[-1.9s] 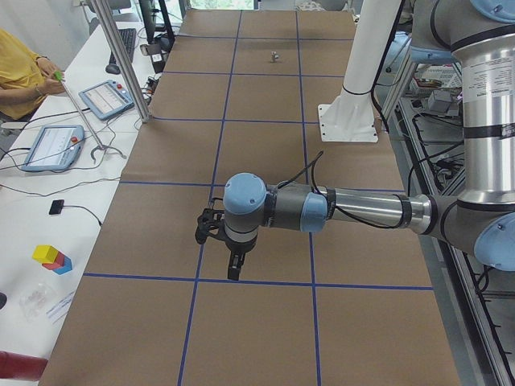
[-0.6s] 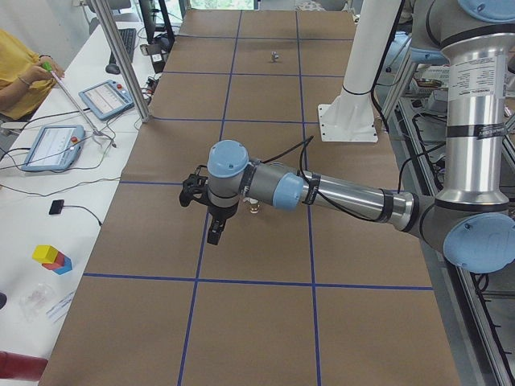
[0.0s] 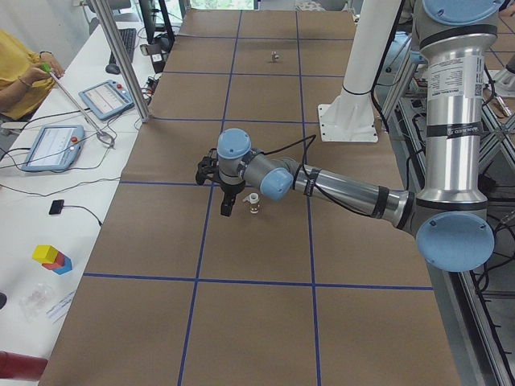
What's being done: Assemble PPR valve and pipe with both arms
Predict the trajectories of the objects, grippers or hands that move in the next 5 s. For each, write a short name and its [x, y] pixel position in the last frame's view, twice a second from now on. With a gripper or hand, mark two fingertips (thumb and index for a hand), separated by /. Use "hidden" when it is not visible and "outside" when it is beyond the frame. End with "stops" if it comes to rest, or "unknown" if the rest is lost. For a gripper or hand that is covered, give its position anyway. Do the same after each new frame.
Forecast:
white and brass PPR valve: [253, 203] [253, 203] [253, 203] [253, 203] [253, 203] [253, 192] [252, 171] [251, 149] [252, 127] [252, 108] [251, 112]
green-handled reacher stick: [79, 108] [71, 104] [68, 103] [73, 104] [85, 107] [90, 109] [91, 112] stops
hand on the left: [44, 68]/[50, 76] [27, 61]/[35, 69] [18, 61]/[27, 70] [27, 64]/[36, 73] [49, 65]/[59, 75] [61, 68]/[71, 77] [66, 72]/[74, 80] [57, 64]/[64, 69] [41, 50]/[45, 49] [27, 44]/[30, 40] [27, 85]/[30, 86]
hand on the right: [53, 68]/[61, 76] [41, 64]/[50, 72] [36, 62]/[43, 70] [35, 62]/[41, 69] [35, 62]/[40, 69] [35, 64]/[39, 70] [35, 68]/[39, 74] [33, 68]/[37, 75] [31, 67]/[33, 73] [29, 65]/[29, 71] [25, 61]/[22, 64]
robot's left gripper: [228, 214]/[236, 192] [245, 201]/[250, 181] [253, 203]/[258, 185] [254, 208]/[258, 190] [253, 210]/[257, 193] [254, 205]/[256, 197] [253, 184]/[255, 176] [256, 140]/[257, 133] [259, 114]/[259, 108] [254, 111]/[253, 105] [251, 113]/[250, 107]

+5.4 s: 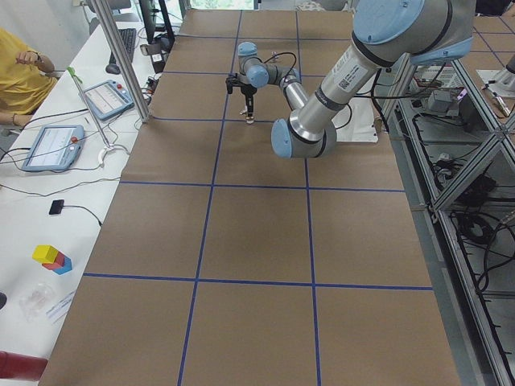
hand on the right: [22, 58]/[16, 60] [17, 47]/[11, 46] [11, 36]/[6, 33] [7, 28]/[2, 23] [5, 28]/[1, 23] [5, 29]/[0, 23] [5, 31]/[0, 25] [6, 34]/[1, 29] [8, 38]/[2, 33] [7, 39]/[1, 36] [7, 31]/[1, 27]
robot's left gripper: [250, 117]/[250, 111] [250, 117]/[250, 111] [248, 115]/[248, 104] [246, 119]/[248, 106] [240, 141]/[248, 127] [224, 179]/[239, 163] [223, 196]/[240, 179] [225, 199]/[242, 182] stops
robot's right gripper: [260, 4]/outside [260, 5]/outside [260, 4]/outside [260, 6]/outside [259, 12]/[259, 6] [259, 16]/[260, 10] [262, 29]/[264, 23] [268, 45]/[269, 38] [271, 52]/[272, 45] [273, 57]/[273, 51] [273, 60]/[273, 54]

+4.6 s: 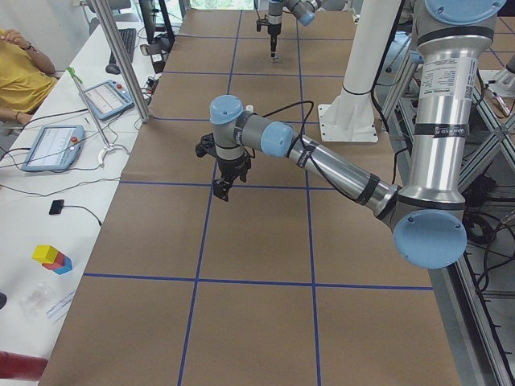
small metal pipe fitting: [274, 56] [274, 56] [274, 55] [270, 58] [263, 65] [256, 73] [252, 80] [251, 89] [250, 98] stops
hand on the right: [6, 39]/[1, 36] [7, 30]/[1, 26] [8, 21]/[2, 15] [8, 17]/[3, 10] [5, 20]/[3, 12] [3, 23]/[4, 14] [4, 25]/[5, 16] [11, 27]/[8, 19] [17, 29]/[11, 22] [12, 31]/[7, 24] [7, 32]/[2, 26]
robot's left gripper: [226, 200]/[242, 183] [226, 201]/[242, 183] [226, 200]/[242, 183] [226, 208]/[242, 189] [224, 244]/[234, 220] [226, 262]/[234, 234] [232, 264]/[238, 236] stops
robot's right gripper: [273, 58]/[273, 51] [273, 60]/[273, 54] [273, 58]/[273, 56] [267, 57]/[268, 55] [256, 61]/[257, 58] [253, 70]/[255, 67] [248, 85]/[251, 82] [247, 96]/[249, 93] [248, 101]/[250, 97] stops

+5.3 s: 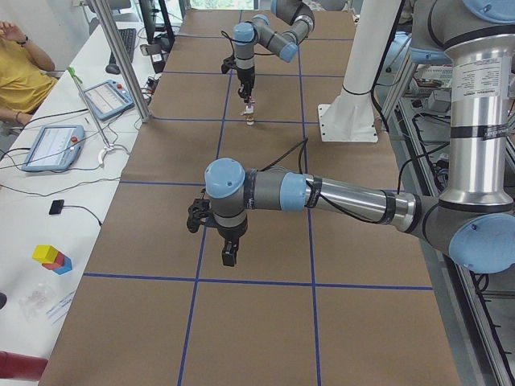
hand on the right: [4, 33]/[0, 27] [4, 32]/[0, 25] [7, 35]/[2, 29] [10, 39]/[5, 34] [12, 41]/[6, 37] [11, 41]/[6, 37] [11, 40]/[6, 35] [10, 37]/[5, 31] [9, 34]/[3, 27] [7, 31]/[2, 25] [5, 29]/[0, 22]
robot's right gripper: [248, 103]/[250, 100] [248, 104]/[250, 100] [248, 104]/[250, 101] [248, 104]/[250, 101] [247, 105]/[250, 99] [245, 107]/[251, 96] [240, 101]/[247, 91] [219, 77]/[226, 68] [211, 48]/[214, 39] [223, 22]/[222, 14] [244, 7]/[241, 0]

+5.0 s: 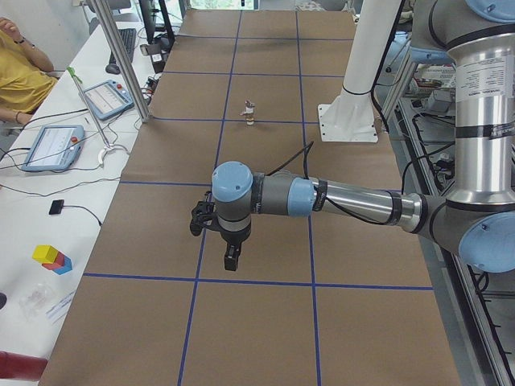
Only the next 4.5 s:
robot's left gripper: [234, 267]/[240, 239] [235, 268]/[242, 239] [238, 269]/[244, 240] [238, 268]/[244, 239] [238, 268]/[244, 239] [239, 268]/[245, 240] [241, 271]/[247, 242] [243, 273]/[249, 244] [248, 277]/[253, 248] [248, 275]/[253, 247]
robot's right gripper: [243, 8]/[241, 1] [249, 1]/outside [249, 1]/outside [249, 0]/outside [250, 0]/outside [250, 0]/outside [250, 0]/outside [252, 1]/outside stops

